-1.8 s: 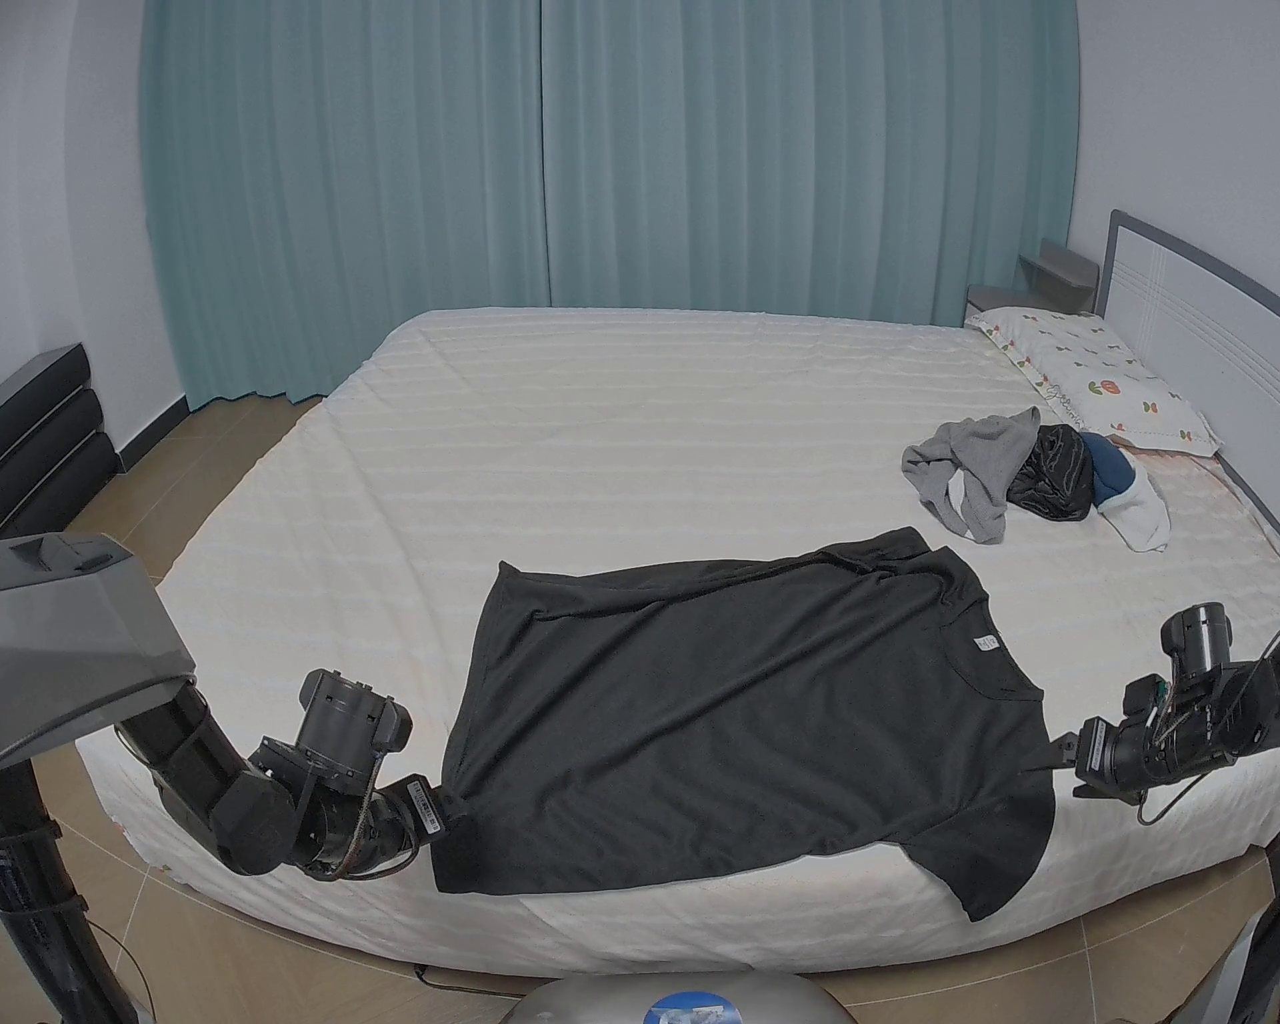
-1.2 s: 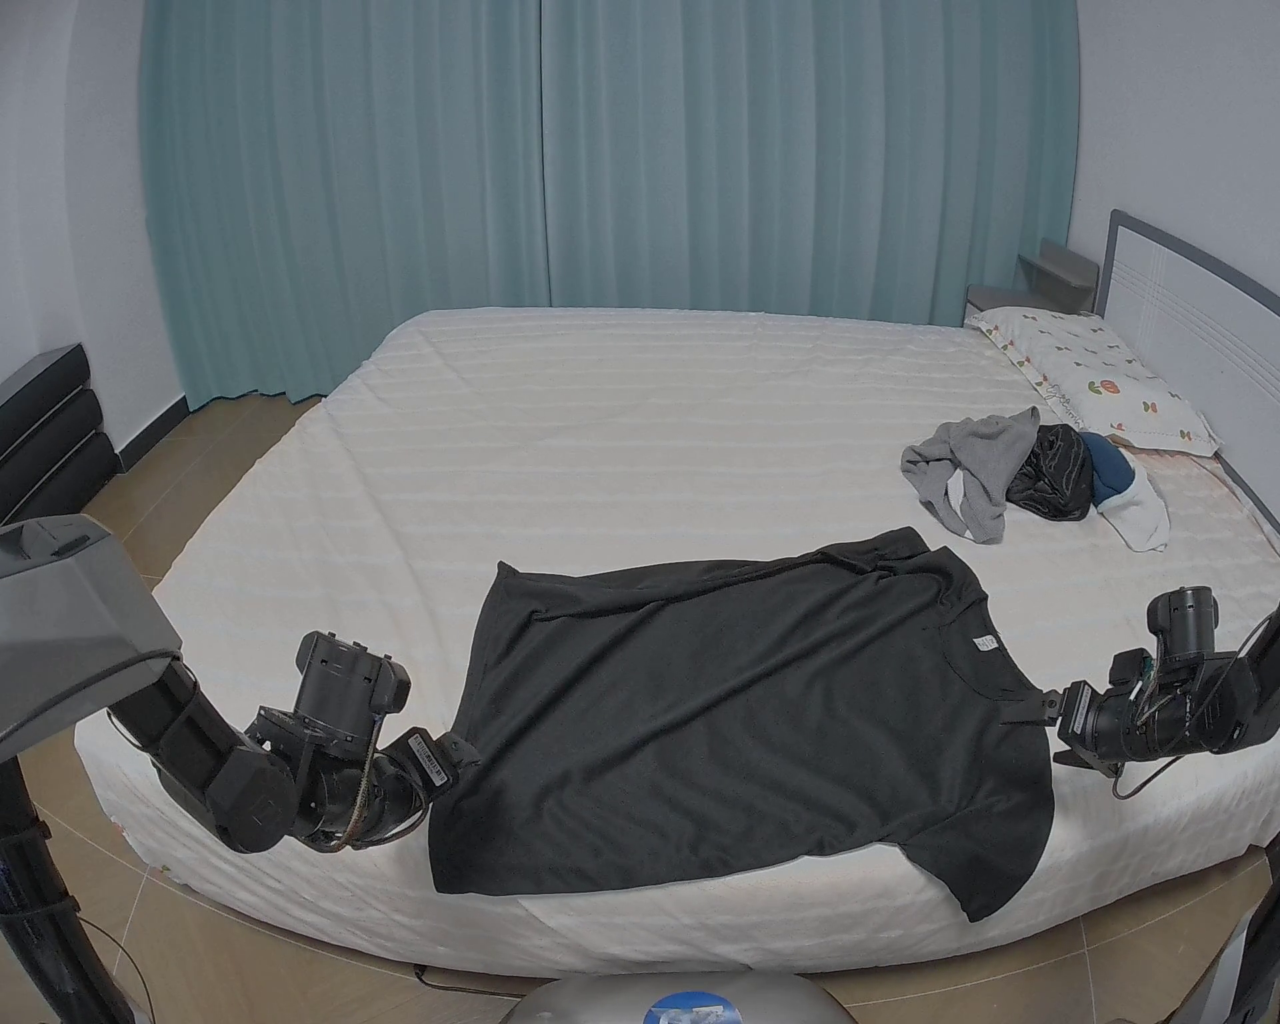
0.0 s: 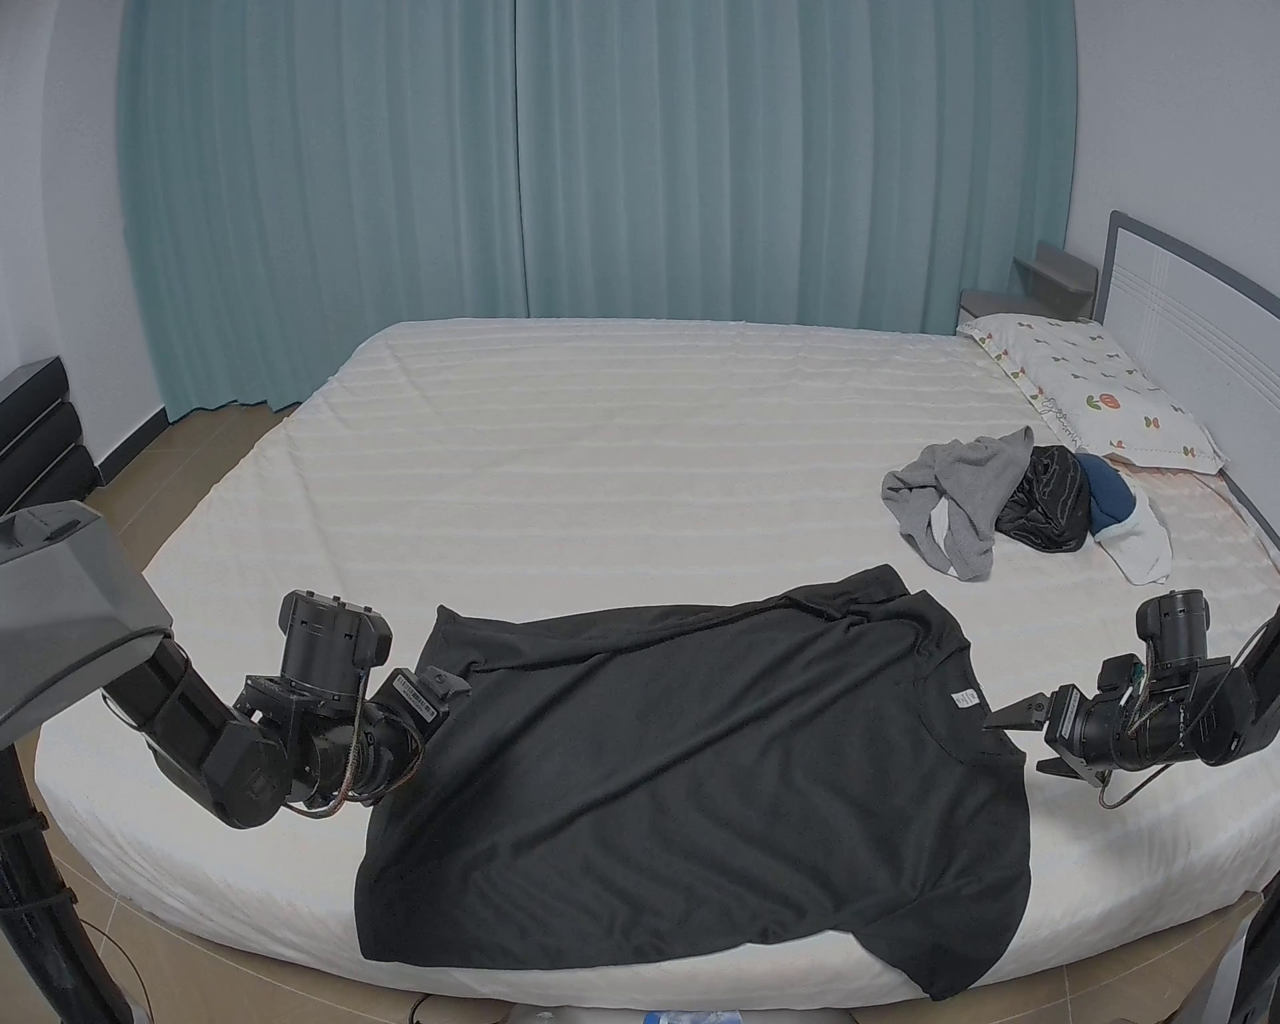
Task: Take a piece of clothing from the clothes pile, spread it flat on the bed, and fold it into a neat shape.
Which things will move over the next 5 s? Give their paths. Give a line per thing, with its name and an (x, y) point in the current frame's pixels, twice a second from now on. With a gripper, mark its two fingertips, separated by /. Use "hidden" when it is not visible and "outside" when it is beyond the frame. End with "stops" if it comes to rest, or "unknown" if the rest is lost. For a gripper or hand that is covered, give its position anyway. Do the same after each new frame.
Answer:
black t-shirt: (714, 790) (712, 798) (712, 800) (712, 800) (712, 798) (708, 792) (703, 787) (702, 785) (706, 767) (708, 752) (708, 756)
robot's left gripper: (403, 767)/(464, 694) (380, 719)/(434, 643) (398, 612)/(448, 544) (419, 626)/(470, 568) (444, 624)/(451, 615) (419, 595)/(421, 591) (407, 585)/(409, 581) (410, 584)/(412, 580) (411, 572)/(413, 568) (414, 556)/(416, 551) (418, 562)/(420, 557)
robot's right gripper: (987, 721)/(1038, 763) (984, 721)/(1034, 766) (982, 720)/(1031, 766) (974, 722)/(1024, 767) (966, 665)/(1011, 724) (910, 586)/(954, 647) (900, 555)/(952, 601) (903, 597)/(912, 602) (932, 554)/(935, 556) (937, 541)/(940, 543) (924, 556)/(933, 564)

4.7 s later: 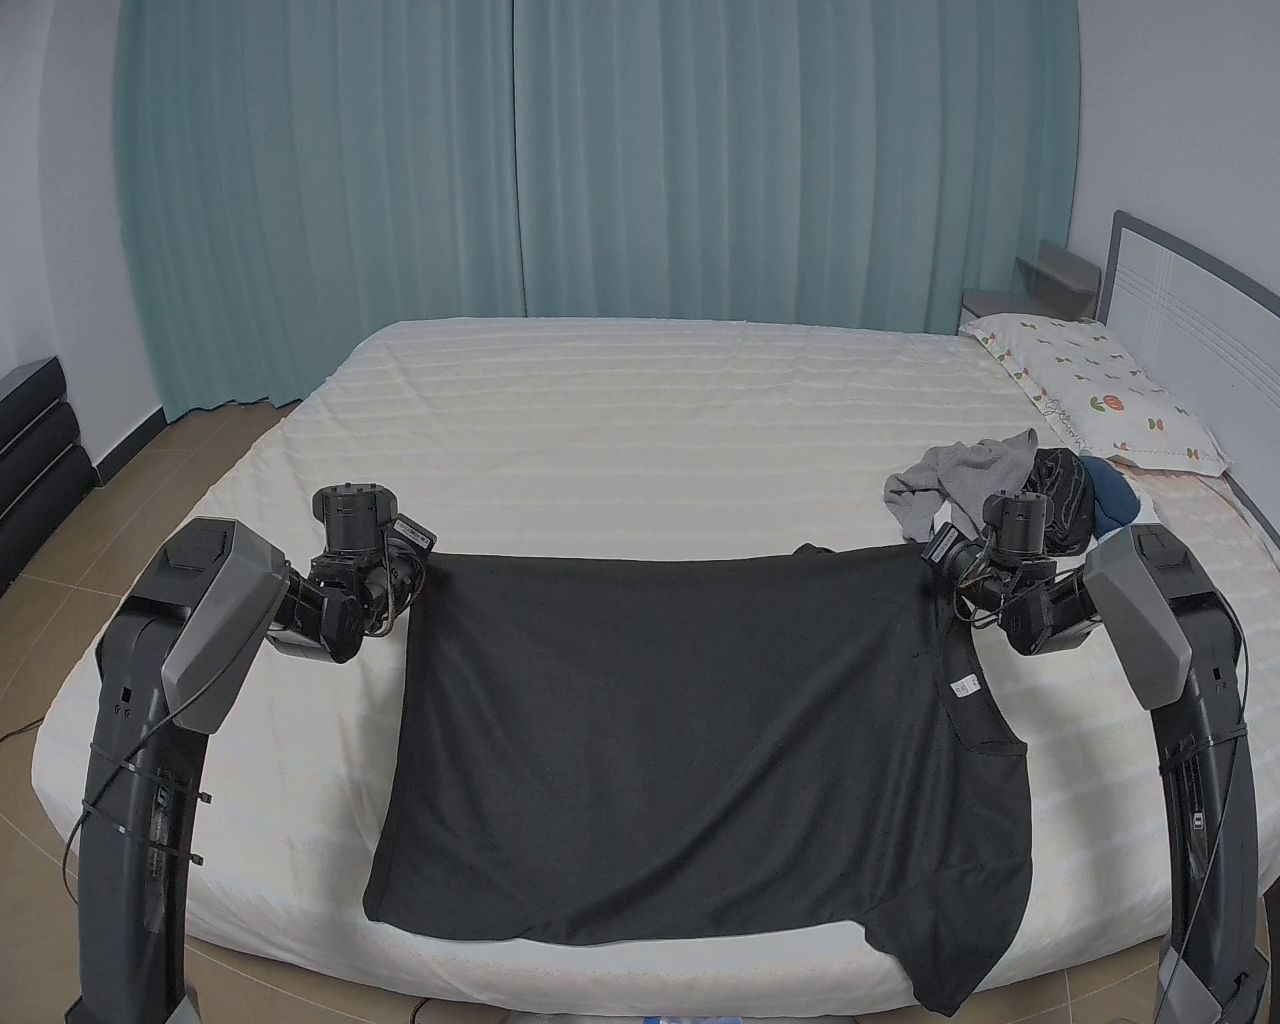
black t-shirt: (708, 750) (708, 760) (708, 760) (708, 734) (708, 711) (708, 700) stops
robot's left gripper: (415, 555)/(418, 551) (409, 581)/(429, 544) (381, 602)/(415, 531) (354, 712)/(394, 635) (351, 817)/(404, 747) (370, 823)/(430, 763) (407, 823)/(417, 815) (384, 818)/(387, 815) stops
robot's right gripper: (934, 546)/(937, 549) (907, 549)/(948, 587) (945, 562)/(986, 617) (985, 639)/(1024, 702) (991, 696)/(1032, 754) (985, 712)/(1027, 768) (983, 732)/(1029, 779) (968, 785)/(1021, 819) (982, 821)/(990, 825) (1017, 845)/(1020, 846) (1045, 827)/(1048, 827)

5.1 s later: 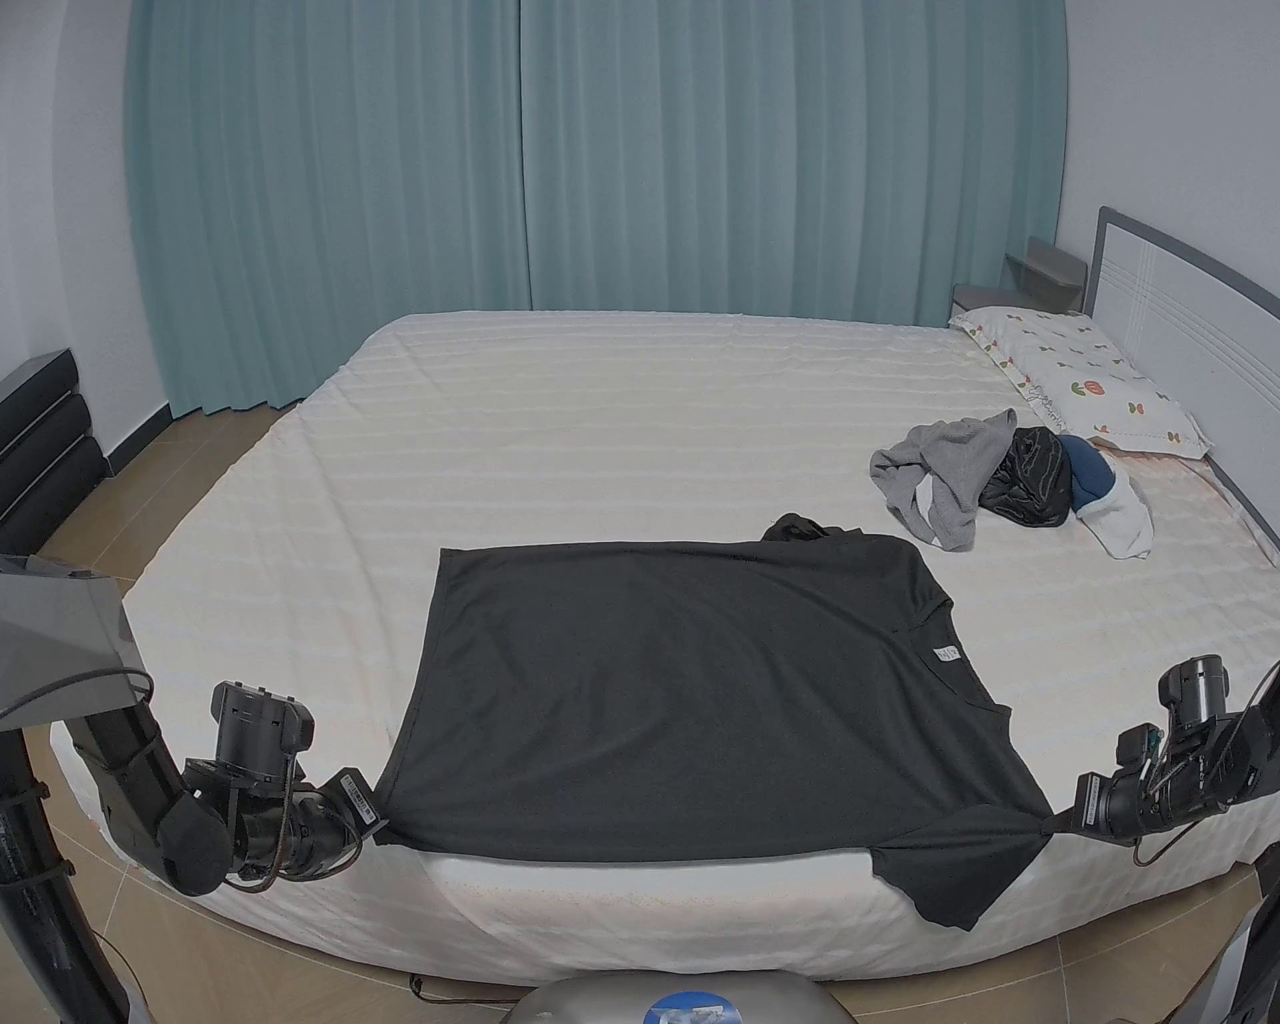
black t-shirt: (714, 702) (712, 688) (709, 680) (708, 678) (708, 678) (708, 679) (708, 684) (709, 697) (710, 709) (710, 720) (710, 729)
robot's left gripper: (377, 824)/(380, 821) (376, 800)/(379, 797) (379, 789)/(382, 785) (381, 792)/(384, 788) (381, 792)/(384, 789) (381, 794)/(384, 791) (375, 804)/(378, 801) (359, 815)/(362, 812) (347, 848)/(351, 846) (334, 850)/(339, 848) (329, 873)/(345, 868)
robot's right gripper: (1046, 825)/(1049, 826) (1035, 782)/(1038, 784) (1012, 724)/(1014, 726) (989, 712)/(1033, 750) (965, 760)/(1007, 794) (970, 793)/(973, 795) (995, 813)/(998, 815) (1011, 808)/(1013, 809) (1018, 863)/(1021, 863) (1033, 871)/(1036, 871) (1029, 887)/(1032, 886)

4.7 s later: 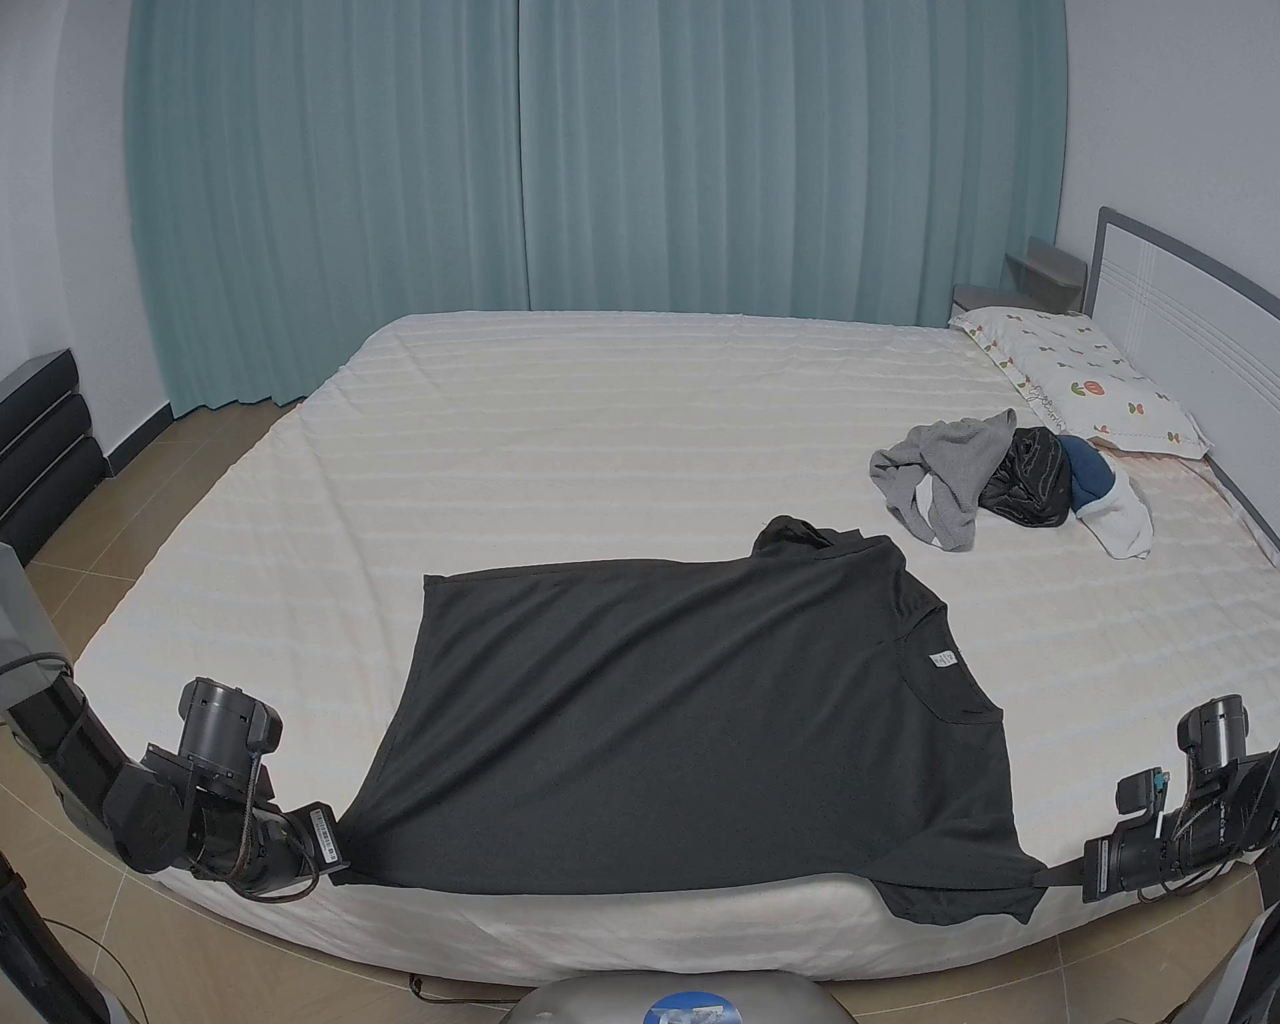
black t-shirt: (710, 726) (710, 732) (710, 732) (726, 734) (740, 756) (746, 789) (740, 803) stops
robot's left gripper: (332, 863)/(336, 862) (304, 885)/(382, 860) (307, 858)/(387, 823) (311, 838)/(384, 790) (315, 825)/(384, 771) (341, 805)/(407, 741) (381, 798)/(441, 723) (389, 789)/(449, 713) (397, 686)/(451, 613) (420, 645)/(472, 586) (442, 636)/(462, 616)
robot's right gripper: (1035, 878)/(1038, 877) (1011, 893)/(1036, 886) (998, 852)/(1049, 851) (989, 781)/(1037, 804) (978, 733)/(1023, 768) (974, 735)/(1020, 770) (974, 726)/(1018, 765) (973, 727)/(1017, 766) (972, 728)/(1016, 767) (971, 713)/(1014, 752) (965, 646)/(1006, 691)

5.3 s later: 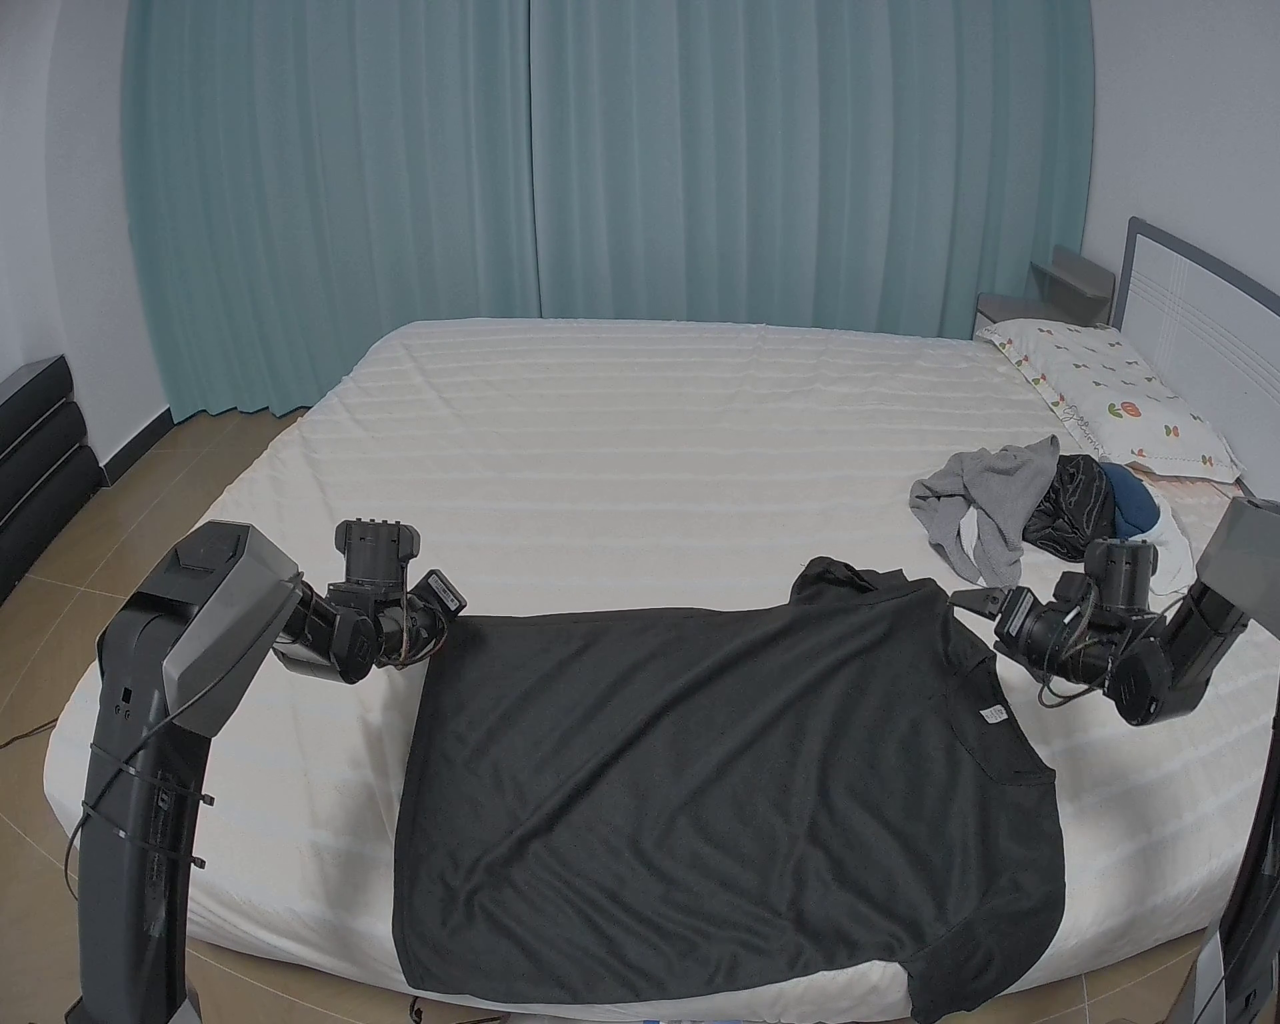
black t-shirt: (732, 800) (728, 792) (726, 775) (725, 759) stops
robot's left gripper: (447, 617)/(450, 614) (433, 579)/(436, 575) (424, 560)/(428, 557) (419, 551)/(423, 548) (427, 560)/(430, 557) (434, 564)/(438, 561) (425, 551)/(428, 548) (423, 552)/(426, 549) (398, 588)/(453, 542) (365, 622)/(423, 572) (331, 736)/(394, 676)
robot's right gripper: (955, 597)/(997, 643) (926, 557)/(971, 601) (900, 572)/(926, 596) (927, 542)/(930, 545) (937, 511)/(939, 513) (932, 527)/(935, 530) (923, 532)/(925, 535) (923, 527)/(926, 529) (908, 519)/(949, 560) (948, 560)/(988, 609) (980, 666)/(1023, 721)

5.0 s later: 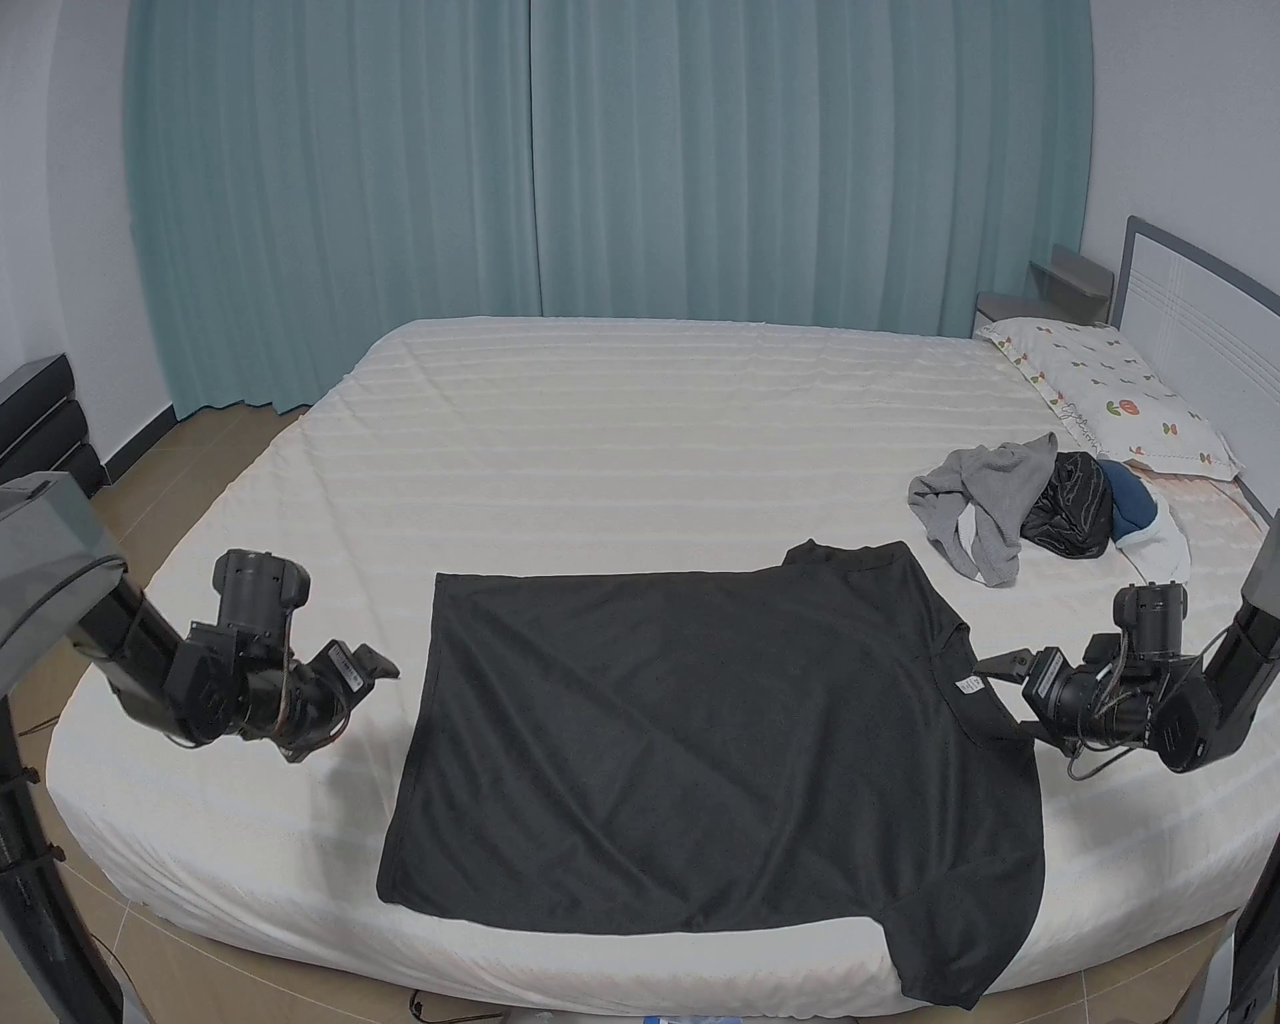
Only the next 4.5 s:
black t-shirt: (722, 752) (722, 696) stops
robot's left gripper: (331, 736)/(394, 676) (337, 803)/(397, 740) (364, 797)/(425, 739) (388, 813)/(456, 763) (412, 811)/(422, 805) (399, 824)/(403, 822) (367, 840)/(430, 801) (398, 821)/(467, 776) (400, 819)/(470, 775) (429, 803)/(439, 797)
robot's right gripper: (980, 666)/(1023, 721) (980, 709)/(1022, 763) (975, 720)/(1018, 773) stops

